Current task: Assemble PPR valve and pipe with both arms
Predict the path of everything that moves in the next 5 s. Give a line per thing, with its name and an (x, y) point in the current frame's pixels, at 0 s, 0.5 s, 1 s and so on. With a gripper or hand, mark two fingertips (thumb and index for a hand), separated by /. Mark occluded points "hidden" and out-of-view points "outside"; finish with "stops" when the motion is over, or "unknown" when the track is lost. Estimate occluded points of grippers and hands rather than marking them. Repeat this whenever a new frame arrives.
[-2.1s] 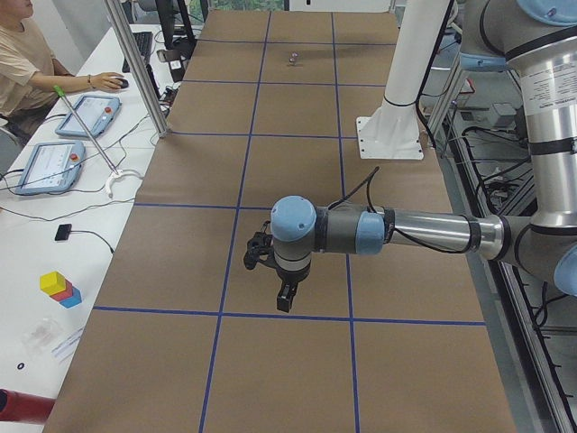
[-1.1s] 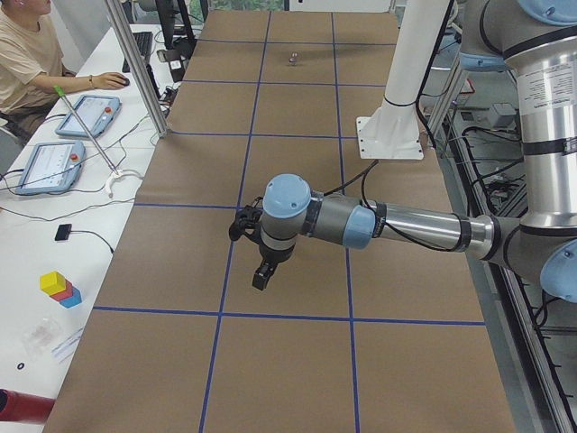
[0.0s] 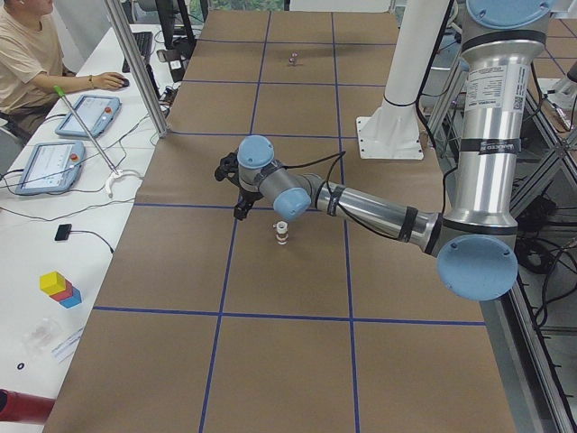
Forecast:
white PPR valve: (281, 233) (281, 233) (281, 233) (281, 233) (281, 233) (281, 233) (282, 216) (284, 179) (286, 143) (284, 135) (282, 127)
person's right hand: (118, 78)/(128, 80) (138, 43)/(148, 43) (142, 39)/(151, 38) (142, 39)/(151, 39) (133, 48)/(143, 46) (121, 60)/(130, 55) (115, 68)/(124, 64) (117, 74)/(126, 73) (119, 79)/(129, 81) stops
robot's left gripper: (243, 215)/(259, 194) (258, 229)/(270, 210) (269, 240)/(281, 221) (274, 241)/(284, 224) (276, 240)/(285, 224) (277, 239)/(286, 224) (279, 229)/(285, 220) (277, 189)/(282, 180) (286, 135)/(289, 127) (286, 121)/(288, 114) (282, 124)/(284, 118)

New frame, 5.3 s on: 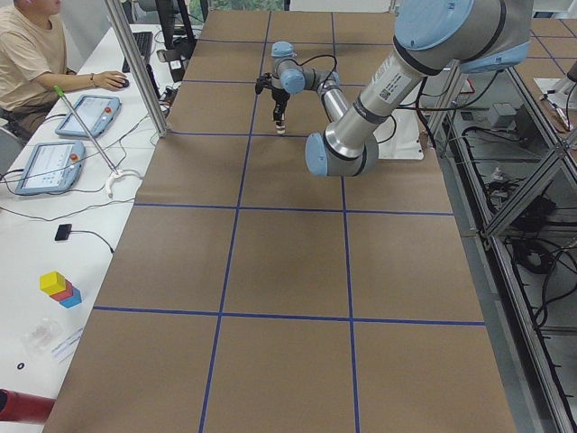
person's right hand: (118, 78)/(128, 79) (118, 78)/(128, 79) (117, 78)/(127, 78) (99, 62)/(107, 64) (82, 46)/(88, 49) outside outside outside outside outside outside
robot's left gripper: (279, 125)/(282, 119) (278, 127)/(281, 121) (277, 128)/(280, 121) (277, 129)/(280, 122) (274, 127)/(280, 114) (269, 122)/(278, 108) (246, 152)/(262, 139) (231, 210)/(250, 192) (233, 234)/(252, 215) stops
robot's right gripper: (288, 6)/outside (288, 6)/outside (288, 6)/outside (288, 6)/outside (288, 6)/outside (288, 6)/(289, 0) (288, 14)/(289, 8) (292, 33)/(290, 25) (299, 47)/(295, 39) (299, 54)/(294, 46) (296, 60)/(292, 52)

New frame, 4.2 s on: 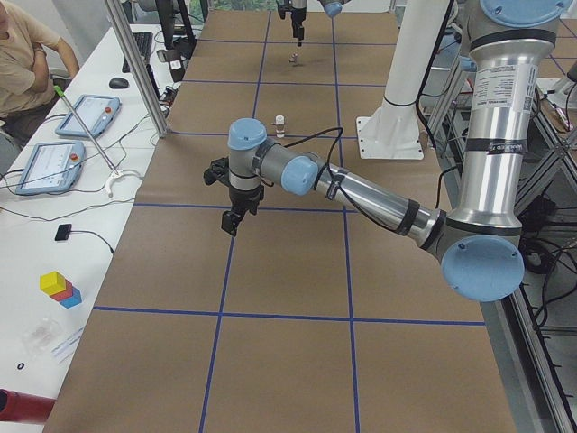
small metal pipe fitting: (293, 59) (293, 59) (293, 59) (293, 59) (293, 59) (290, 58) (284, 56) (278, 56) (276, 73) (273, 89) (275, 101)
robot's left gripper: (233, 235)/(252, 215) (233, 235)/(252, 216) (233, 235)/(252, 216) (233, 235)/(252, 216) (233, 235)/(252, 216) (233, 236)/(252, 216) (238, 244)/(255, 223) (241, 267)/(259, 243) (250, 281)/(267, 255) (252, 283)/(269, 257) (256, 287)/(273, 260)
robot's right gripper: (299, 50)/(295, 42) (298, 56)/(293, 48) (296, 61)/(292, 53) (297, 63)/(293, 56) (297, 64)/(294, 59) (296, 62)/(295, 60) (292, 60)/(291, 57) (279, 59)/(278, 56) (276, 71)/(276, 68) (275, 93)/(277, 90) (278, 109)/(281, 105)

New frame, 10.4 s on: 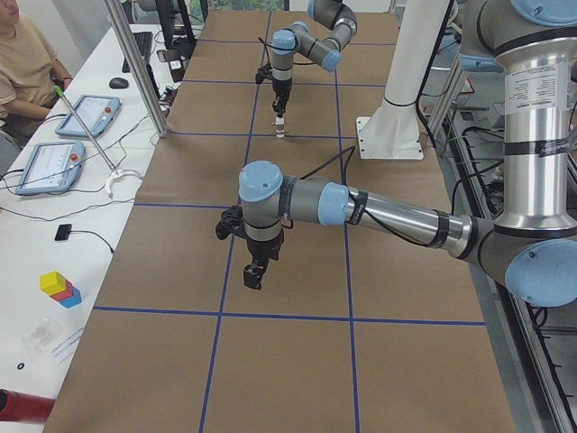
robot's left gripper: (257, 287)/(274, 261) (257, 287)/(274, 261) (257, 287)/(273, 261) (258, 290)/(274, 263) (266, 295)/(278, 266) (266, 293)/(278, 264) (265, 292)/(278, 262) (266, 292)/(279, 263) (270, 294)/(283, 265) stops
robot's right gripper: (280, 118)/(282, 114) (278, 118)/(282, 113) (277, 118)/(281, 112) (274, 112)/(282, 101) (269, 83)/(277, 72) (257, 47)/(260, 36) (268, 23)/(266, 12) (285, 18)/(283, 8) (295, 13)/(295, 4) stops

